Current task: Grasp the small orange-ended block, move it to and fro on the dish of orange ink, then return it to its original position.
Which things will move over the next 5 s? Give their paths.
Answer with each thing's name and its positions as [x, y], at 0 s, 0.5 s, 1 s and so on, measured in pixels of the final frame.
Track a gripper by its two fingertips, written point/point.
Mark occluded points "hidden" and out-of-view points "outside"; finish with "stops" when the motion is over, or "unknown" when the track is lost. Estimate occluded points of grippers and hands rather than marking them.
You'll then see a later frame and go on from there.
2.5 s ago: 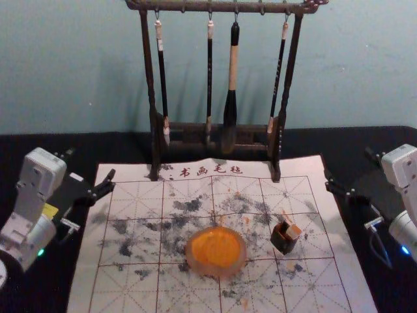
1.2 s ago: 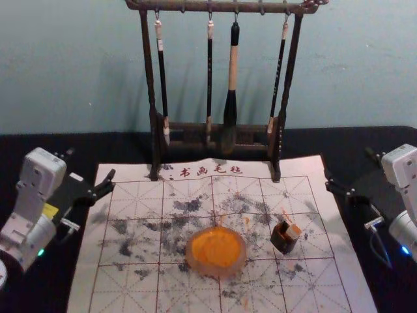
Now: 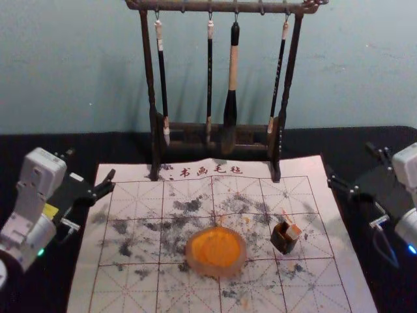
small orange-ended block: [288, 237] [288, 237] [288, 237] [288, 237] [288, 237] [288, 237] [288, 237] [289, 237] [289, 235] [290, 234] [289, 222]
robot's right gripper: [330, 166]/[368, 144] [311, 197]/[345, 168] [289, 233]/[318, 202] [285, 243]/[312, 211] [283, 242]/[310, 211] [283, 241]/[310, 211] [285, 238]/[307, 213] [292, 231]/[301, 220] [296, 228]/[299, 224] [296, 228]/[299, 224] [298, 221]/[301, 218]

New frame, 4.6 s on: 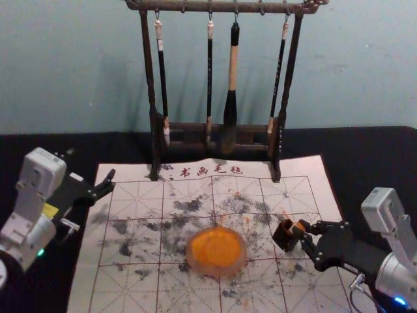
small orange-ended block: [291, 234] [289, 218] [288, 203] [259, 211] [235, 233] [223, 245] [219, 241] [220, 241] [224, 242] [229, 244] [221, 245]
robot's right gripper: [297, 227]/[300, 224] [299, 220]/[302, 216] [300, 196]/[303, 193] [262, 206]/[265, 201] [236, 230]/[237, 225] [225, 242]/[227, 237] [216, 241]/[217, 236] [218, 230]/[219, 225] [232, 230]/[234, 226] [230, 240]/[232, 235] [220, 245]/[221, 240]

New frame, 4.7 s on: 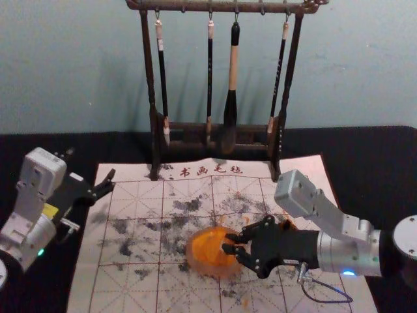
small orange-ended block: [224, 246] [219, 244] [224, 233] [227, 242] [225, 250] [220, 243] [231, 231] [230, 245] [230, 241] [230, 236] [231, 231]
robot's right gripper: [225, 244]/[227, 239] [217, 241]/[219, 236] [222, 227]/[223, 223] [233, 231]/[235, 227] [225, 247]/[226, 242] [218, 237]/[220, 232] [230, 225]/[231, 220] [230, 240]/[231, 235] [218, 244]/[219, 239] [218, 231]/[220, 226] [231, 226]/[232, 222]

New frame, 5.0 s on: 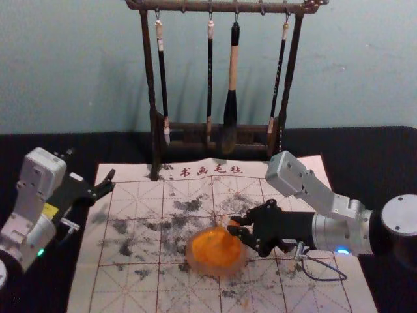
small orange-ended block: [231, 231] [234, 230] [246, 222] [284, 207] [298, 214] [298, 223] [293, 228] [289, 234] stops
robot's right gripper: [231, 226]/[232, 222] [229, 237]/[231, 233] [245, 215]/[247, 210] [294, 195]/[297, 191] [302, 207]/[304, 203] [300, 216]/[302, 212] [296, 220]/[298, 216] [289, 227]/[292, 223] stops

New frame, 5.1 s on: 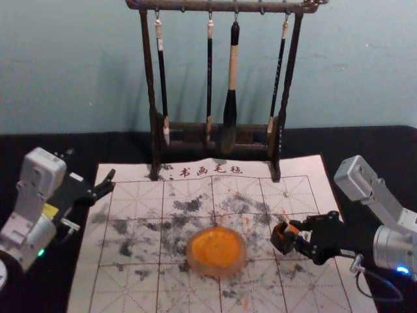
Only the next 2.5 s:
robot's right gripper: [287, 232]/[291, 225] [280, 239]/[294, 216] [278, 243]/[298, 210] [304, 176]/[337, 152] [328, 199]/[366, 180] [329, 202]/[367, 183]

